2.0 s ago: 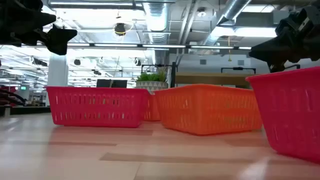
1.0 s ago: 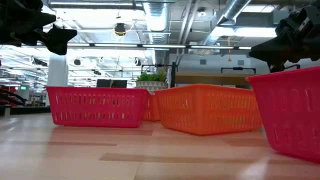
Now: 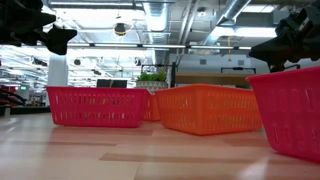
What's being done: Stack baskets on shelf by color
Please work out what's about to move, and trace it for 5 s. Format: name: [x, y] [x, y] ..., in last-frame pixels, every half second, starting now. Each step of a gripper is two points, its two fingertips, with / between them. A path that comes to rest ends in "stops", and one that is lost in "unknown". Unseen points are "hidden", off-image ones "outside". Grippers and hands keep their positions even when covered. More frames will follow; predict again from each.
robot's left gripper: [76, 33]/[56, 19] [74, 40]/[63, 14] [82, 45]/[77, 21] [85, 48]/[83, 26] [83, 2]/outside [88, 21]/outside [86, 25]/[92, 4] [85, 28]/[91, 7] stops
robot's right gripper: [252, 53]/[249, 58] [252, 53]/[249, 58] [252, 52]/[250, 58] [250, 49]/[250, 56] [244, 12]/[243, 20] [243, 63]/[249, 67] [233, 98]/[242, 98] [239, 105]/[241, 105] [238, 84]/[239, 84] [241, 44]/[241, 44] [233, 48]/[234, 48]

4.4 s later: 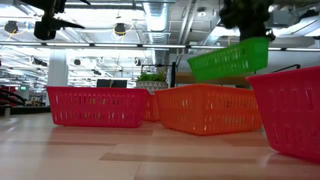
green plastic basket: [230, 60] [228, 61] [225, 63] [223, 64] stops
robot's left gripper: [85, 28]/[90, 6] [85, 28]/[91, 8] [85, 29]/[91, 8] [85, 29]/[91, 8] [85, 28]/[91, 8] [85, 28]/[91, 8] [85, 29]/[91, 8] [82, 34]/[89, 14] [82, 34]/[89, 14] stops
robot's right gripper: [242, 51]/[243, 52] [232, 44]/[233, 44] [234, 54]/[235, 55] [233, 66]/[236, 67] [232, 58]/[242, 62] [262, 44]/[272, 49] [290, 73]/[294, 76] [287, 96]/[290, 94] [299, 109]/[300, 109] [256, 40]/[256, 41] outside

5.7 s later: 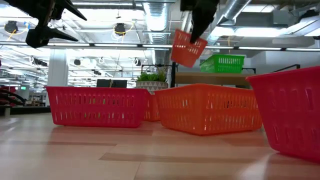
orange plastic basket: [187, 48] [195, 60] [194, 60] [194, 61] [194, 64] stops
orange plastic basket: [155, 107] [155, 107] [155, 107] [155, 107] [155, 107] [155, 107] [155, 107] [155, 107] [155, 107] [154, 73] [161, 25]
robot's right gripper: [191, 43]/[191, 43] [198, 56]/[198, 56] [197, 56]/[197, 56] [197, 56]/[197, 56] [194, 44]/[194, 45] [165, 19]/[168, 25] [140, 66]/[145, 69] [129, 88]/[135, 90] [136, 107]/[141, 107] [141, 88]/[141, 88] outside

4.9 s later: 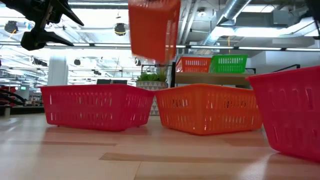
orange plastic basket: [154, 28] [190, 12] [191, 44] [192, 52] [193, 53] [193, 53] [193, 56] [193, 60] [193, 63] stops
robot's right gripper: outside/[149, 0] outside [191, 41]/[191, 41] [193, 53]/[193, 53] [192, 52]/[191, 53] [191, 52]/[191, 52] [190, 52]/[190, 52] [191, 53]/[190, 53] [191, 52]/[191, 53] [196, 38]/[196, 41] [226, 21]/[226, 25]

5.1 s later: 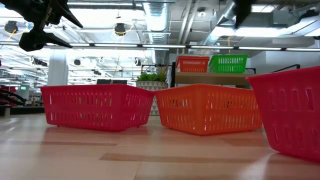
robot's left gripper: [73, 47]/[82, 29] [72, 48]/[81, 31] [72, 48]/[82, 31] [72, 49]/[81, 31] [70, 50]/[80, 33] [70, 50]/[80, 33] [68, 50]/[78, 32] [68, 50]/[77, 32] [67, 50]/[77, 32] [66, 51]/[76, 33] [64, 53]/[74, 36]
robot's right gripper: [237, 25]/[236, 29] [242, 52]/[240, 52] [242, 52]/[239, 53] [240, 65]/[237, 64] [236, 66]/[234, 65] [237, 60]/[236, 60] [207, 22]/[207, 27] [214, 40]/[215, 46] [241, 64]/[243, 70] [251, 55]/[235, 65] [259, 98]/[244, 98]

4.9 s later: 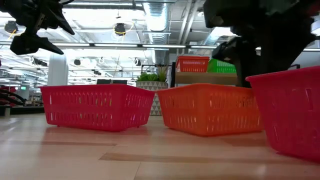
orange plastic basket: [213, 109] [204, 109] [202, 109] [200, 107] [197, 102] [195, 97] [194, 85] [194, 68] [195, 50] stops
robot's right gripper: [266, 94]/[247, 97] [249, 100]/[243, 98] [210, 55]/[213, 61] [176, 60]/[186, 70] [175, 93]/[188, 97] [184, 102]/[186, 103] outside outside [204, 29]/[204, 29] [199, 49]/[199, 49] [198, 50]/[198, 50]

